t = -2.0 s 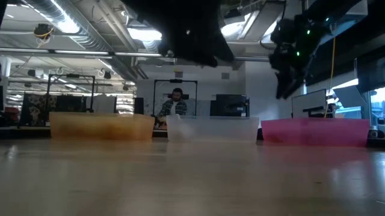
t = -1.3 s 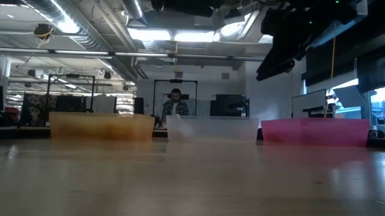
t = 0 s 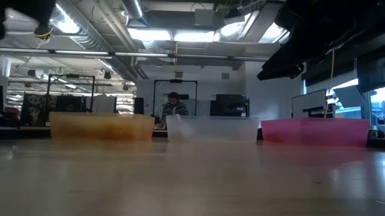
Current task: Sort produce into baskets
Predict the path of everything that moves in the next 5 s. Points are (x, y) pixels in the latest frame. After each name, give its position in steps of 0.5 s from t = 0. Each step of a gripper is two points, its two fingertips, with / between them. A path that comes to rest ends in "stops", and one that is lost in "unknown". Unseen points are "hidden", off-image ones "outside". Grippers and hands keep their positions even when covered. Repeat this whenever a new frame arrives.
small pale round produce: hidden hidden hidden hidden hidden hidden (68, 80) (172, 28) (199, 3) (212, 5) (215, 7)
robot's left gripper: outside outside outside outside outside outside (79, 82)/(83, 76) (177, 26)/(181, 16) outside (211, 3)/outside (214, 6)/outside
robot's right gripper: (263, 70)/(259, 79) (262, 68)/(257, 77) (262, 69)/(258, 77) (262, 69)/(257, 77) (261, 68)/(257, 77) (261, 67)/(257, 76) (258, 61)/(254, 71) (254, 42)/(246, 52) (240, 3)/(231, 7) outside outside

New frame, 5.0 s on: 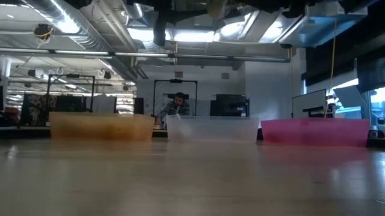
small pale round produce: (215, 7) (215, 7) (215, 7) (215, 11) (219, 27) (226, 59) (234, 91) (240, 117) hidden hidden hidden
robot's left gripper: (214, 6)/outside (214, 6)/outside (213, 7)/outside (213, 10)/outside (193, 43)/(201, 27) (189, 47)/(198, 31) (189, 51)/(198, 38) (189, 54)/(198, 43) stops
robot's right gripper: outside outside (223, 1)/(223, 1) (223, 1)/(223, 1) (224, 21)/(224, 21) (229, 70)/(229, 70) (238, 92)/(238, 92) (241, 119)/(241, 119) (242, 123)/(242, 123) (241, 123)/(242, 122) (235, 89)/(236, 88)

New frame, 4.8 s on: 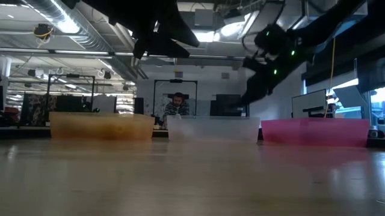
robot's left gripper: (189, 54)/(198, 44) (191, 53)/(199, 44) (204, 6)/outside outside (144, 11)/outside outside outside outside outside outside outside
robot's right gripper: (238, 105)/(239, 105) (237, 76)/(236, 77) (257, 72)/(251, 73) (259, 73)/(253, 75) (266, 76)/(259, 79) (267, 77)/(260, 80) (267, 78)/(261, 81) (267, 83)/(261, 86) (268, 93)/(261, 95) stops

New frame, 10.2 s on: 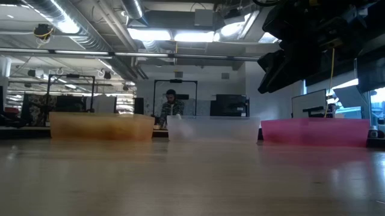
tan ginger root: hidden hidden hidden hidden (76, 90) (179, 71) (177, 82) (182, 99) (183, 115) hidden hidden
robot's left gripper: outside outside outside outside (79, 94)/(76, 88) (181, 70)/(185, 67) (182, 79)/(187, 78) (187, 95)/(192, 93) (181, 117)/(189, 115) (181, 106)/(191, 104) (184, 74)/(192, 71)
robot's right gripper: (267, 91)/(260, 93) (267, 91)/(260, 93) (267, 91)/(260, 93) (269, 92)/(262, 93) (275, 87)/(268, 89) (272, 85)/(266, 87) (255, 82)/(251, 82) (244, 84)/(242, 85) (249, 87)/(246, 88) stops

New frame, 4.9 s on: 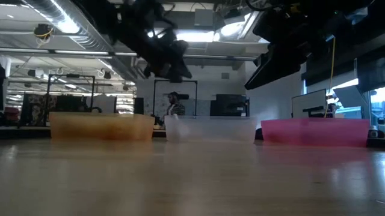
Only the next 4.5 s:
robot's left gripper: (183, 80)/(191, 77) (193, 49)/(198, 41) (189, 19)/(189, 1) outside outside outside stops
robot's right gripper: (250, 87)/(246, 89) (251, 87)/(247, 89) (254, 86)/(249, 88) (255, 86)/(251, 89) (262, 93)/(257, 95) (262, 93)/(256, 95) (262, 93)/(256, 94) stops

